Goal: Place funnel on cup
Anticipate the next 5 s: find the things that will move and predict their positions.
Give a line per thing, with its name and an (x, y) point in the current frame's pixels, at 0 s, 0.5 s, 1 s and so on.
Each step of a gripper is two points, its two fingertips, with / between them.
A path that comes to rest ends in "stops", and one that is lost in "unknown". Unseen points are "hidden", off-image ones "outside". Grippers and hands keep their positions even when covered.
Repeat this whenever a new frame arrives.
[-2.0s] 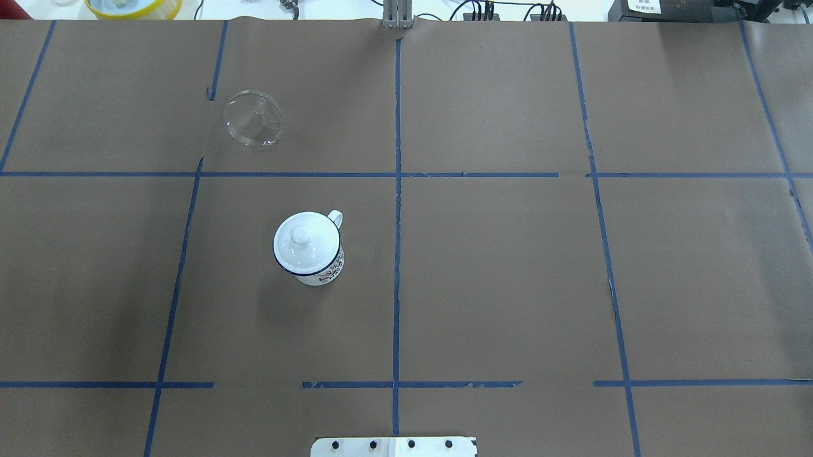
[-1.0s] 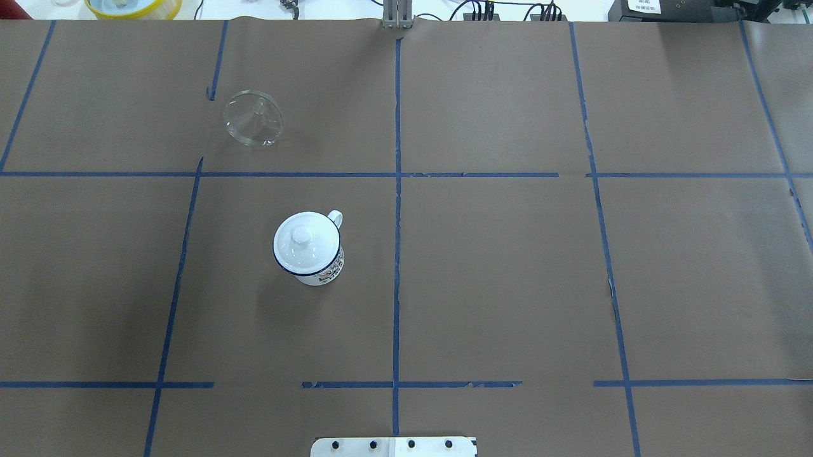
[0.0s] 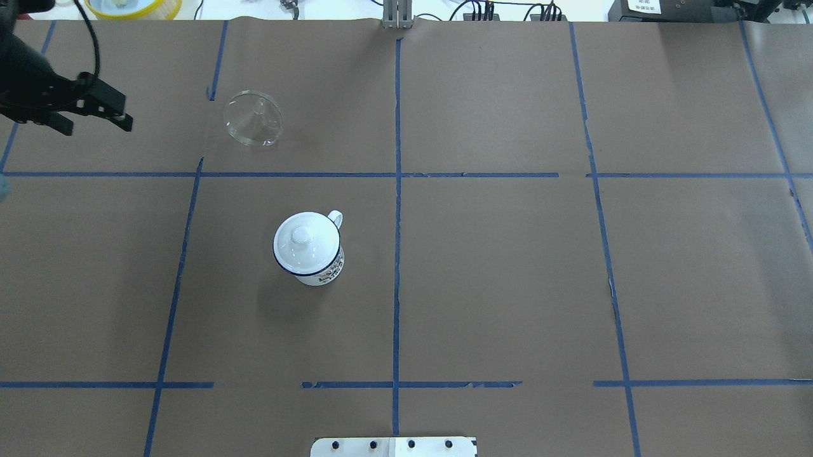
white ceramic lid: (306, 242) (306, 242) (306, 242) (306, 242) (306, 242) (306, 242) (293, 239) (256, 232) (218, 233) stops
robot's left gripper: (74, 130)/(129, 127) (208, 182)/(266, 175) (263, 217)/(319, 211) (278, 236)/(326, 234) (282, 239)/(322, 237) (292, 239)/(314, 238) (289, 235)/(310, 234) (256, 219)/(278, 220) (200, 227)/(223, 230) (188, 230)/(209, 233) (198, 227)/(217, 230)

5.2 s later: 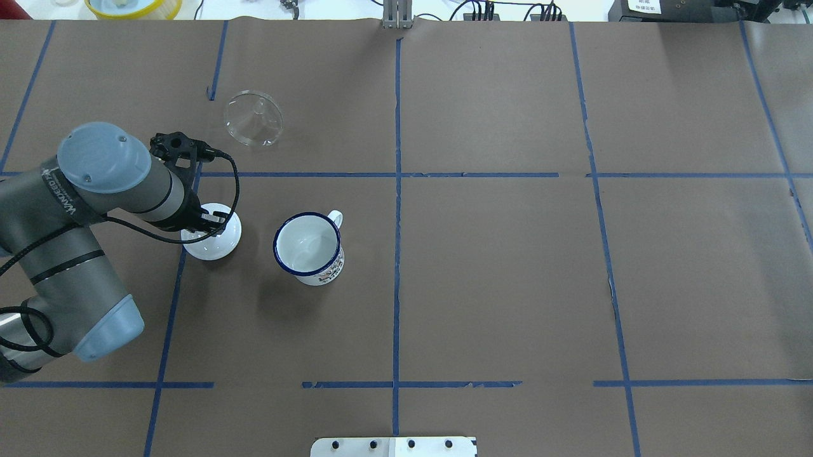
clear glass funnel: (253, 119) (253, 119) (253, 119) (253, 119) (253, 119) (253, 119) (253, 119) (253, 119) (253, 119) (252, 112) (248, 95)
robot's left gripper: (197, 228)/(215, 231) (190, 225)/(222, 232) (176, 189)/(226, 194) (194, 168)/(241, 149) (221, 138)/(246, 100) (238, 125)/(252, 84) (251, 124)/(263, 82) (254, 117)/(264, 78) (258, 103)/(262, 86) (261, 88)/(261, 87) (260, 66)/(261, 64)

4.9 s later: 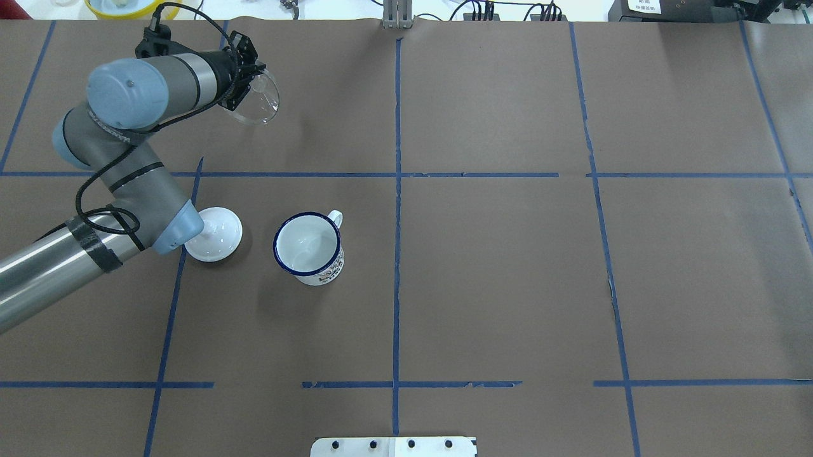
clear glass funnel: (250, 96) (230, 102) (212, 142) (230, 205) (262, 235) (289, 239) (298, 245) (303, 242) stops
robot's left gripper: (261, 68)/(261, 66) (254, 71)/(255, 70) (242, 120)/(244, 119) (270, 202)/(272, 201) (306, 226)/(309, 225) (328, 235)/(331, 235) (335, 246)/(337, 246) (320, 247)/(344, 247) (297, 238)/(354, 237) (209, 157)/(265, 156) (3, 94)/(57, 107)

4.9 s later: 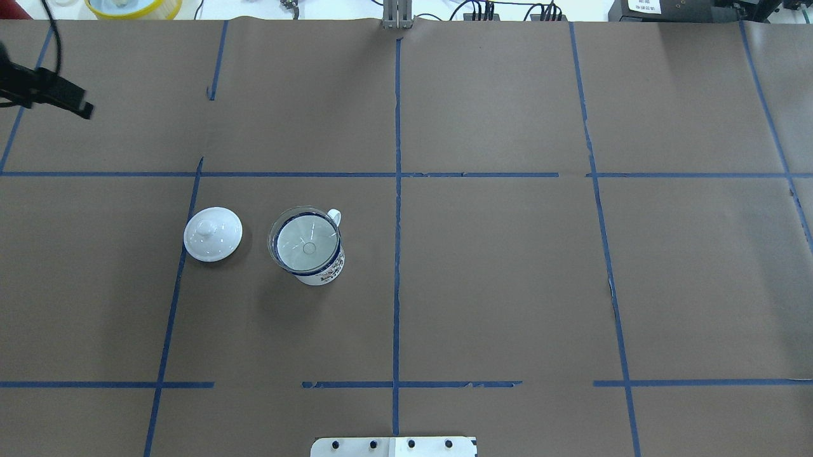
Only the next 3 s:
robot's left gripper: (37, 103)/(92, 113) outside outside outside outside outside outside

